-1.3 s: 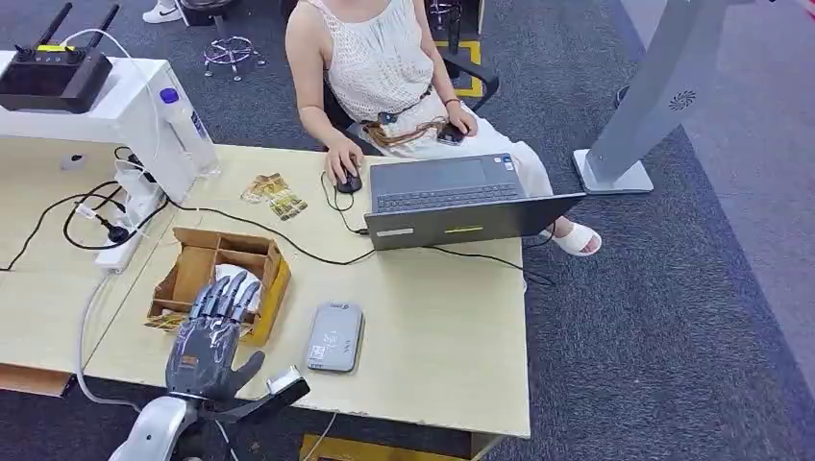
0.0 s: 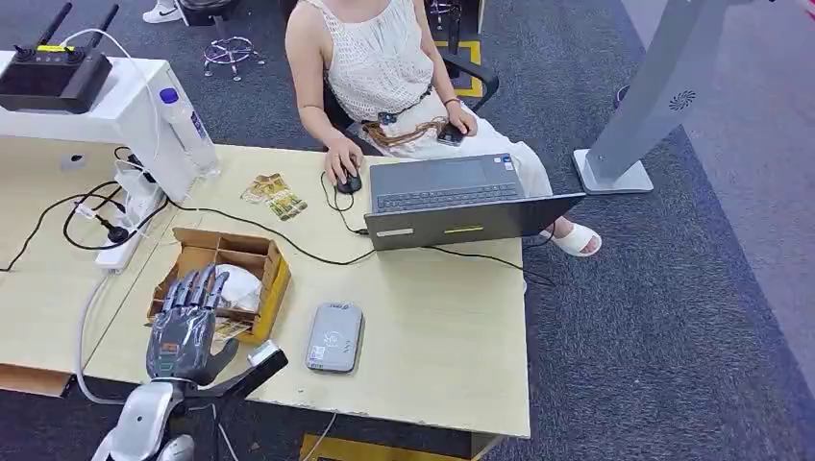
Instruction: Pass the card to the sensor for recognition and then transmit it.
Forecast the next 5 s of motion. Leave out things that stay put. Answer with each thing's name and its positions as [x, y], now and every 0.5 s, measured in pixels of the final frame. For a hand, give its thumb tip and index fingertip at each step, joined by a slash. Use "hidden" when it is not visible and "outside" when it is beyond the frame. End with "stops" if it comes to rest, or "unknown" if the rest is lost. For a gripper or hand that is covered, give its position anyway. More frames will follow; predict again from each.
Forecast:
small tan card: [227, 329] [227, 329] [228, 326] [230, 321] [229, 316] [228, 309] [226, 303] [210, 267] [187, 153] [226, 136] [280, 146]
robot hand: [234, 341]/[225, 273] [232, 343]/[222, 275] [227, 337]/[219, 285] [221, 324]/[217, 301] [218, 316]/[215, 303] [217, 309]/[214, 297] [216, 303]/[212, 292] [202, 269]/[193, 259] [175, 155]/[168, 143] [181, 143]/[162, 101] [195, 160]/[160, 82]
human hand on the left: [360, 163]/[355, 176] [360, 163]/[355, 176] [360, 163]/[355, 176] [360, 163]/[355, 176] [337, 165]/[332, 182] [298, 170]/[292, 193] [259, 174]/[252, 204] [251, 194]/[250, 241] [196, 125]/[209, 172] [229, 119]/[227, 150] [287, 136]/[262, 146]
human hand on the right: [452, 124]/[466, 132] [452, 124]/[466, 132] [452, 124]/[466, 132] [452, 124]/[467, 132] [453, 122]/[468, 131] [454, 121]/[470, 129] [454, 119]/[471, 127] [459, 114]/[476, 122] [460, 111]/[478, 119] [458, 114]/[475, 121] [456, 117]/[472, 125]

